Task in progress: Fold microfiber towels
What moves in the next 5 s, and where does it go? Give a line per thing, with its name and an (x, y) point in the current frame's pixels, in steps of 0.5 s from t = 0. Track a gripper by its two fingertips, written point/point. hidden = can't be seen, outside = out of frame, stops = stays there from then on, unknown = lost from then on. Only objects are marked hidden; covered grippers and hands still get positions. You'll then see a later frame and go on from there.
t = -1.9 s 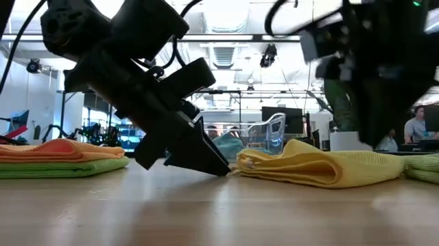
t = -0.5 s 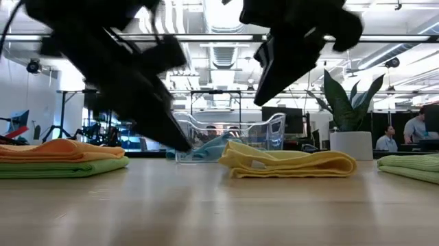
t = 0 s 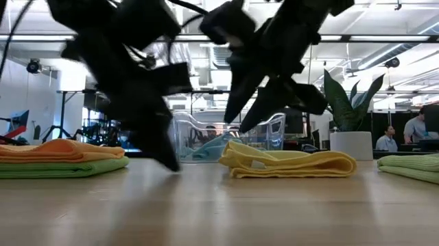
yellow microfiber towel: (287, 163) (287, 163) (287, 163) (287, 163) (288, 163) (244, 157) (240, 154) (283, 145) (326, 136) (326, 139) (316, 145)
robot's left gripper: (178, 170)/(178, 170) (107, 144)/(107, 143) (106, 132)/(106, 132) (109, 133)/(109, 133) (115, 129)/(115, 129) (112, 129)/(112, 129) (124, 114)/(124, 113) (152, 97)/(151, 97) (187, 93)/(187, 93) (285, 123)/(285, 123) (262, 187)/(262, 187)
robot's right gripper: (227, 124)/(238, 131) (211, 133)/(230, 133) (209, 150)/(235, 146) (219, 163)/(242, 158) (230, 163)/(235, 162) (201, 133)/(202, 133) (214, 123)/(215, 123) (248, 77)/(249, 77) (340, 73)/(340, 73) (377, 105)/(377, 105) (370, 90)/(371, 90)

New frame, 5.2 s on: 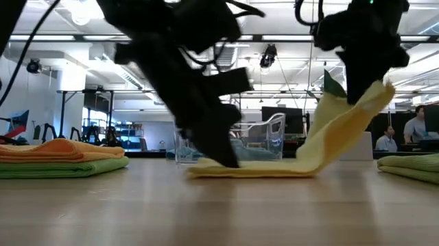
yellow microfiber towel: (311, 148) (282, 159) (271, 165) (270, 167) (274, 166) (278, 160) (282, 154) (284, 149) (269, 152) (244, 153) (232, 157)
robot's left gripper: (224, 191)/(224, 191) (188, 172)/(188, 172) (195, 168)/(195, 168) (210, 152)/(210, 152) (209, 149)/(215, 153) (251, 128)/(266, 126) (292, 159)/(312, 164) (265, 104)/(280, 103) (163, 109)/(170, 103) (158, 108)/(164, 101) (157, 108)/(163, 102)
robot's right gripper: (353, 104)/(353, 104) (352, 133)/(352, 133) (350, 154)/(357, 154) (349, 162)/(369, 164) (348, 165)/(351, 165) (330, 122)/(330, 122) (329, 121)/(329, 121) (311, 106)/(311, 106) (276, 112)/(276, 112) (220, 126)/(220, 126) (202, 126)/(202, 126)

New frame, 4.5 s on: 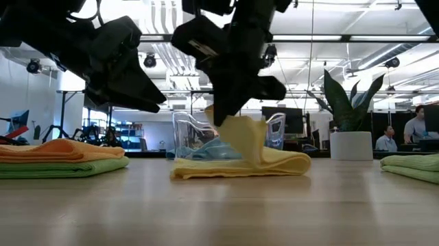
yellow microfiber towel: (244, 153) (232, 157) (219, 162) (217, 163) (217, 163) (217, 164) (207, 162) (184, 157) (184, 143) (168, 161) (179, 164)
robot's left gripper: (158, 108)/(164, 101) (157, 108)/(163, 102) (157, 109)/(163, 102) (155, 117)/(160, 112) (145, 128)/(150, 126) (144, 130)/(148, 129) (143, 131)/(148, 129) (143, 132)/(147, 130) (137, 136)/(139, 134) (113, 147)/(112, 144) (124, 138)/(125, 135)
robot's right gripper: (220, 126)/(220, 126) (202, 126)/(202, 126) (177, 125)/(187, 131) (200, 127)/(214, 133) (171, 153)/(186, 147) (166, 163)/(178, 157) (176, 158)/(178, 156) (157, 137)/(157, 137) (161, 90)/(161, 90) (140, 139)/(140, 139) (142, 118)/(157, 118)

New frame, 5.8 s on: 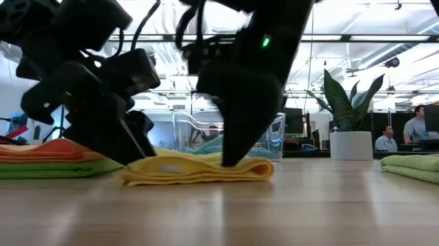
yellow microfiber towel: (198, 168) (195, 169) (193, 169) (204, 168) (410, 131) (418, 135) (413, 125) (424, 122) (427, 135) (425, 148) (425, 148)
robot's left gripper: (155, 174)/(143, 173) (161, 152)/(151, 148) (156, 159)/(145, 157) (160, 155)/(150, 153) (165, 148)/(155, 144) (166, 146)/(156, 142) (167, 145)/(158, 141) stops
robot's right gripper: (226, 168)/(235, 161) (242, 140)/(270, 144) (215, 169)/(253, 178) (249, 174)/(251, 174) (409, 84)/(410, 84) outside (425, 72)/(426, 72) outside outside outside outside

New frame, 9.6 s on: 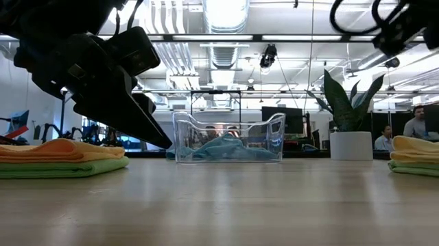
robot's right gripper: outside outside outside outside outside outside outside outside outside outside (426, 155)/(426, 155)

